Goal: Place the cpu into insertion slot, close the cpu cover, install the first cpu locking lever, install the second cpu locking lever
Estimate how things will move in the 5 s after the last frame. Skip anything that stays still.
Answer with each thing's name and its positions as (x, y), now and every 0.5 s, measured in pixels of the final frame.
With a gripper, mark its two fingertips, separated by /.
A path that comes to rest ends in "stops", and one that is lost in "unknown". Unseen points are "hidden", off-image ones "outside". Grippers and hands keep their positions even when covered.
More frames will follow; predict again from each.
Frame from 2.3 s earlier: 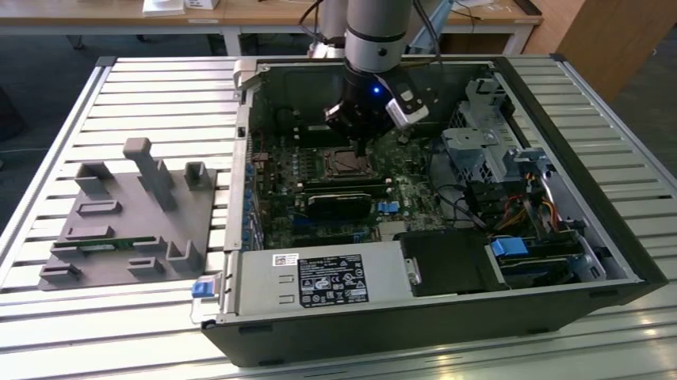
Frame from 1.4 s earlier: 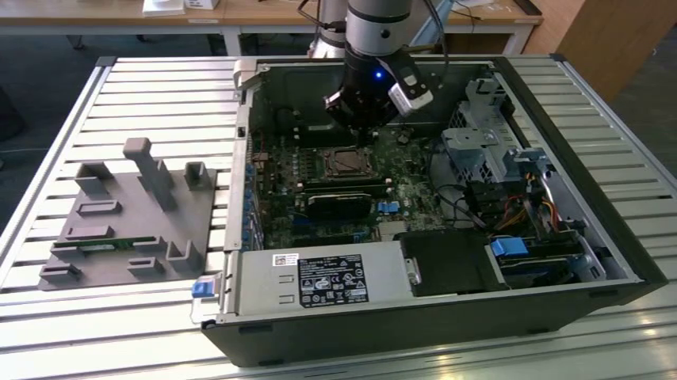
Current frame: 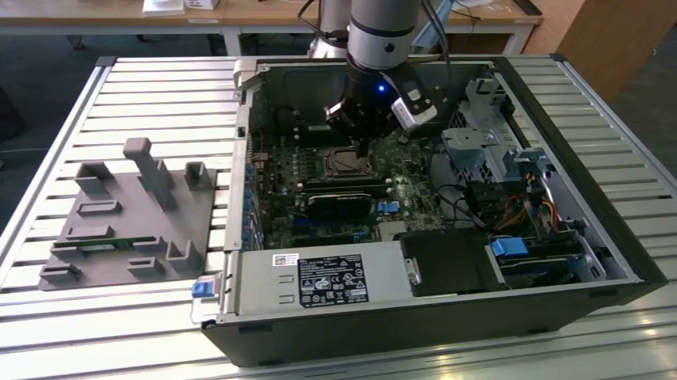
gripper: (360, 161)/(360, 161) (361, 168)/(361, 168) (361, 169)/(360, 169) (361, 169)/(360, 169) (359, 172)/(359, 172) (352, 174)/(352, 174) (345, 175)/(344, 175) (337, 176)/(336, 176) (335, 179)/(335, 179) stops

